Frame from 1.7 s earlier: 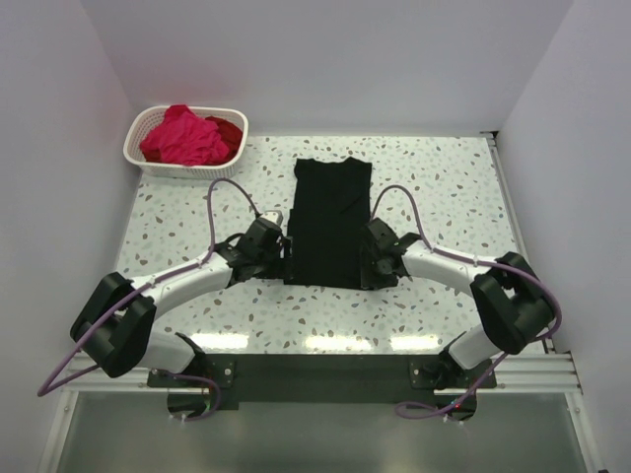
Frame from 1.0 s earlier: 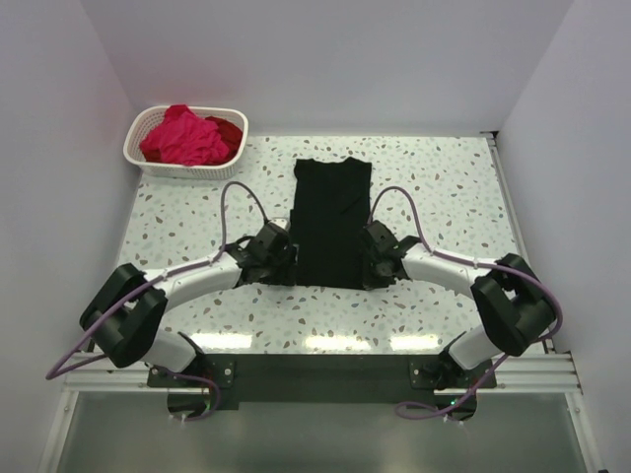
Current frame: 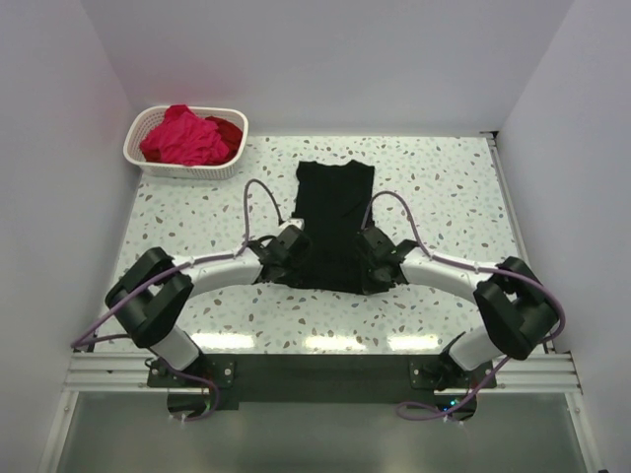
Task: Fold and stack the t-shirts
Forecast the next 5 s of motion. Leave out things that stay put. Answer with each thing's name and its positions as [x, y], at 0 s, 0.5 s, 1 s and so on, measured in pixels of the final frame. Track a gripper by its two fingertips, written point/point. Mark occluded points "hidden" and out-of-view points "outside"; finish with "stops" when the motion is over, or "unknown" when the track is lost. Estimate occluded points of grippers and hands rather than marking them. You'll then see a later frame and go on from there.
black t-shirt: [331, 228] [322, 291] [313, 280] [307, 264] [306, 254] [303, 245] [301, 242] [300, 240] [301, 235] [301, 229] [304, 242]
robot's left gripper: [294, 280]/[295, 280] [285, 376]/[286, 377] [283, 293]/[283, 293] [274, 261]/[274, 261] [272, 246]/[272, 246] [275, 224]/[276, 224] [270, 229]/[270, 229] [267, 222]/[268, 222] [268, 218]/[268, 218] [269, 205]/[269, 205] [273, 210]/[273, 210]
robot's right gripper: [367, 292]/[367, 292] [373, 357]/[373, 357] [360, 275]/[360, 275] [337, 236]/[337, 236] [333, 227]/[333, 227] [334, 230]/[334, 230] [337, 228]/[337, 228] [340, 225]/[340, 225] [339, 216]/[339, 216] stops

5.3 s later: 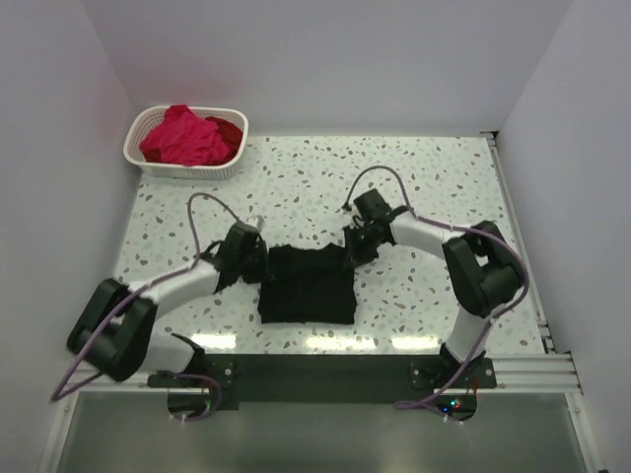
black t-shirt: [308, 286] [309, 312] [311, 317] [314, 316] [317, 314] [317, 313] [321, 291] [321, 285] [321, 284] [319, 280] [318, 273]
robot's left gripper: [275, 275]/[276, 275] [270, 282]/[270, 282] [273, 283]/[273, 283] [274, 277]/[279, 277] [264, 268]/[287, 268] [258, 306]/[283, 303] [263, 286]/[283, 281] [289, 269]/[294, 268] [282, 261]/[284, 261] [273, 252]/[280, 249] [282, 256]/[292, 253]
robot's right gripper: [344, 268]/[344, 268] [354, 286]/[354, 286] [358, 297]/[358, 297] [363, 287]/[364, 287] [369, 291]/[384, 292] [357, 306]/[371, 311] [353, 267]/[354, 267] [338, 243]/[345, 245] [326, 242]/[332, 244] [331, 237]/[336, 239] [325, 229]/[330, 231]

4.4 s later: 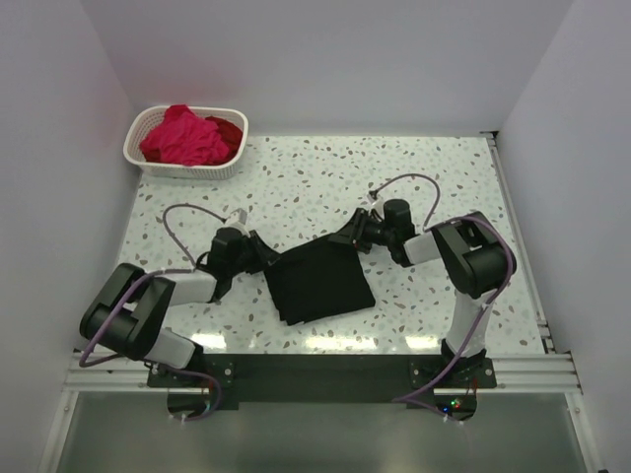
black t-shirt: [319, 281] [318, 274] [317, 266] [317, 261] [315, 262] [314, 263] [314, 263] [315, 264] [315, 266] [306, 265] [298, 264]
robot's left gripper: [275, 256]/[279, 254] [281, 249]/[292, 247] [278, 256]/[284, 252] [278, 237]/[289, 230] [289, 287]/[296, 285] [273, 287]/[285, 281] [254, 282]/[274, 274] [254, 288]/[275, 280] [256, 294]/[276, 286] [265, 280]/[280, 274] [272, 273]/[275, 272]
robot's right gripper: [330, 237]/[335, 240] [328, 226]/[333, 228] [318, 239]/[323, 242] [328, 218]/[333, 221] [334, 262]/[339, 266] [336, 264]/[341, 269] [291, 293]/[297, 296] [312, 277]/[319, 279] [338, 288]/[345, 291] [362, 262]/[385, 261] [376, 278]/[402, 276]

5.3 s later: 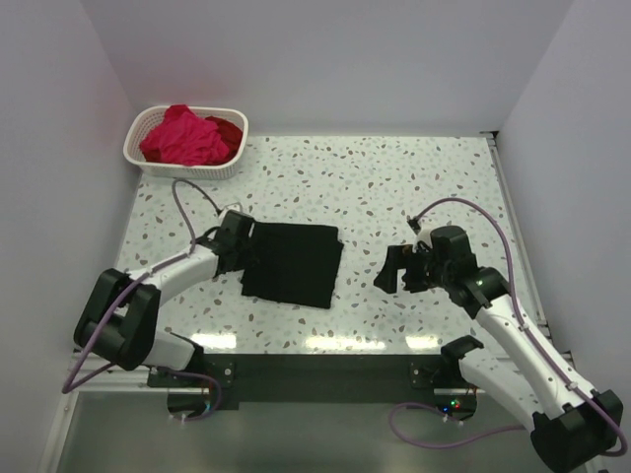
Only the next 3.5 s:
black t-shirt: [293, 264] [241, 247] [197, 233] [172, 225] [160, 221] stops
robot's left gripper: [249, 261]/[249, 261] [199, 233]/[199, 233] [147, 221]/[147, 221] [128, 210]/[128, 210] [115, 214]/[119, 212] [122, 204]/[148, 186] [173, 204]/[209, 191] [120, 248]/[154, 231]
robot's right gripper: [375, 280]/[401, 276] [373, 282]/[398, 278] [372, 283]/[396, 279] [373, 283]/[398, 279] [374, 280]/[400, 276] [377, 281]/[402, 276] [417, 250]/[453, 250] [465, 249]/[506, 256]

